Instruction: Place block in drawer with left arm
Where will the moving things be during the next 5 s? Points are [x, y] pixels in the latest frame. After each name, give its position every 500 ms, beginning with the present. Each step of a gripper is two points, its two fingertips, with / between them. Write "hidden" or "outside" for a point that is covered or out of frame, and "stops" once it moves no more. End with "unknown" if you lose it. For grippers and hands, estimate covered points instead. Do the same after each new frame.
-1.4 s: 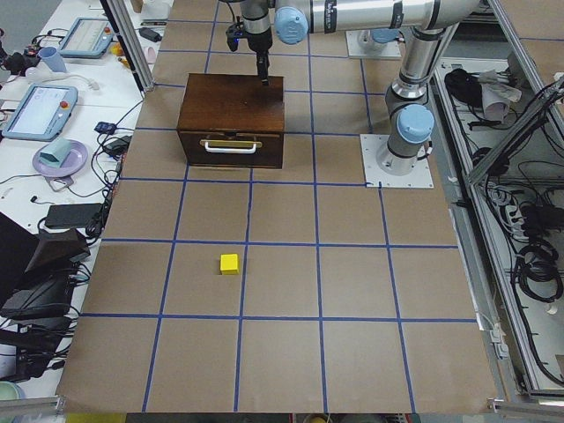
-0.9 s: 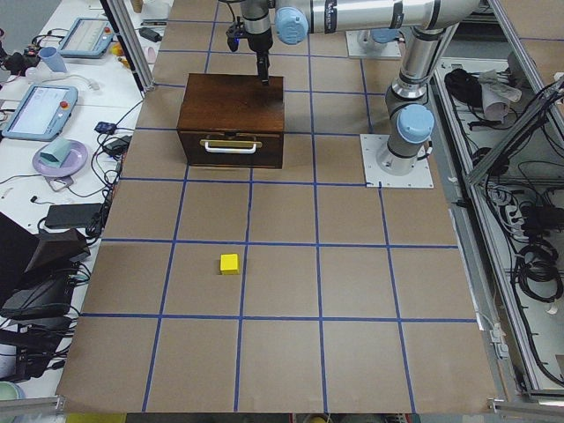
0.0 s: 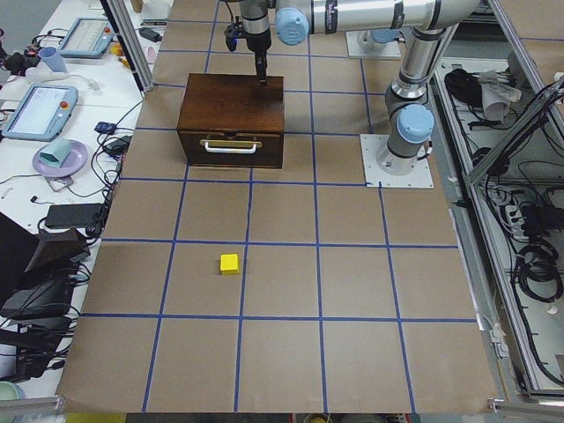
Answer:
robot's left gripper: [265, 86]/[265, 69] [263, 87]/[264, 69] [259, 89]/[258, 71] [246, 107]/[245, 86] [234, 139]/[236, 115] [223, 164]/[227, 139] [225, 172]/[229, 147] [226, 171]/[230, 146] [226, 171]/[229, 147] [226, 174]/[230, 150] [226, 177]/[229, 152]

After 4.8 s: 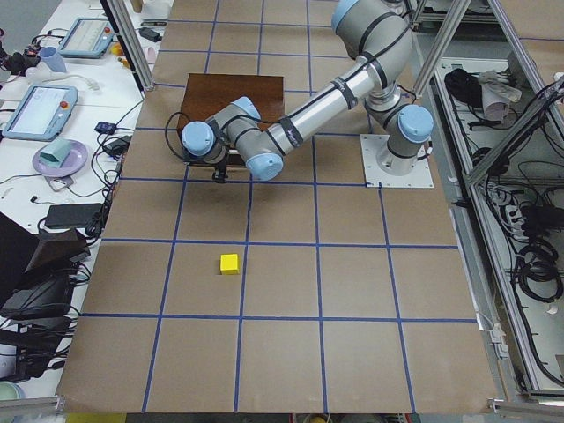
wooden drawer with white handle: [231, 132] [231, 134] [230, 137] [230, 139] [230, 143] [229, 147] [229, 151] [229, 155] [228, 159] stops
robot's left gripper: [226, 175]/[230, 151] [225, 180]/[229, 156] [223, 181]/[228, 157] [222, 183]/[228, 159] [219, 188]/[226, 164] [216, 191]/[223, 167] [214, 197]/[222, 173] [211, 203]/[221, 179] [210, 208]/[220, 184] [210, 211]/[221, 187] [205, 218]/[215, 193]

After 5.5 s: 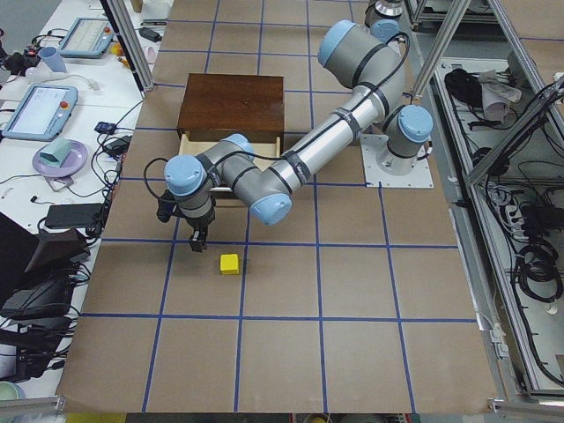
yellow block: [229, 263] [229, 263] [229, 263] [226, 259] [224, 254] [216, 231] [209, 194] [213, 177] [217, 160] stops
robot's left gripper: [206, 252]/[212, 225] [216, 268]/[218, 241] [222, 275]/[223, 248] [225, 276]/[227, 253] [223, 271]/[224, 256] [210, 241]/[213, 225] [199, 177]/[202, 163] [206, 154]/[207, 140] [215, 161]/[216, 147] [216, 164]/[216, 151] [214, 162]/[215, 141]

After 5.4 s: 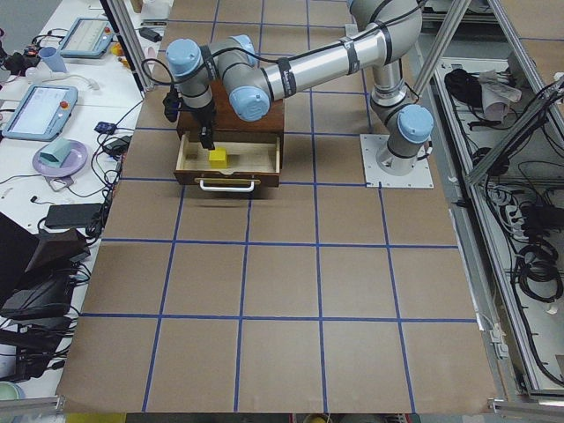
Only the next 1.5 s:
robot's left gripper: [212, 143]/[213, 121] [219, 107]/[221, 87] [237, 90]/[240, 71] [258, 86]/[260, 68]

